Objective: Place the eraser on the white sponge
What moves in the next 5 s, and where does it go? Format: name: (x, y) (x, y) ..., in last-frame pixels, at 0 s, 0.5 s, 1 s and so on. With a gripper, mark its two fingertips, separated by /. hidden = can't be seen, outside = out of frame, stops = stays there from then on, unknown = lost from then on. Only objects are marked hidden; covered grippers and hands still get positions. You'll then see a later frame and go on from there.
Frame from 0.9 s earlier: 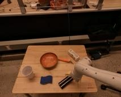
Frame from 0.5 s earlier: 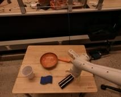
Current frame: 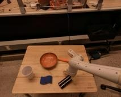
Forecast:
black eraser with white stripes: (66, 81) (66, 81) (66, 81) (65, 81) (64, 80) (63, 79) (62, 79) (59, 78) (56, 78) (54, 78) (52, 78)
robot's right gripper: (73, 82)/(63, 72) (69, 82)/(61, 74) (66, 80)/(63, 77) (67, 81)/(63, 77) (64, 77)/(63, 77) (63, 76)/(62, 76) (61, 76)/(60, 75) (57, 76)/(57, 75) (54, 76)/(53, 75) (52, 76)/(51, 75) (51, 76)/(50, 75)

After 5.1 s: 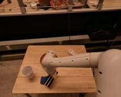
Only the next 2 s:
black eraser with white stripes: (51, 79) (50, 79) (50, 79) (49, 78) (48, 77)
robot's right gripper: (50, 76)/(49, 75) (49, 76)/(48, 76) (51, 77)/(46, 74) (51, 78)/(44, 74) (52, 78)/(44, 73)

